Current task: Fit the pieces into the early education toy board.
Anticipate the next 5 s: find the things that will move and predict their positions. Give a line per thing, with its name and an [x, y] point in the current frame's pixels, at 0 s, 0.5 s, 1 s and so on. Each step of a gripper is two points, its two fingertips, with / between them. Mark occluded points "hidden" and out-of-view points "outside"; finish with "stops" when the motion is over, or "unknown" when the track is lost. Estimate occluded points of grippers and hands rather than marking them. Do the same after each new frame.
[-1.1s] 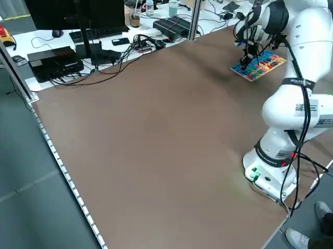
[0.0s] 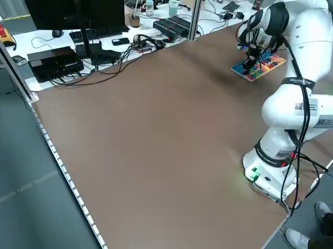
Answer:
black robot gripper: [244, 72]/[247, 74] [244, 72]/[247, 74] [244, 72]/[247, 74] [244, 72]/[247, 74] [244, 72]/[247, 74] [244, 72]/[247, 74] [243, 72]/[247, 74] [243, 72]/[246, 74] [241, 69]/[245, 72] [234, 58]/[238, 61] [228, 47]/[231, 50]

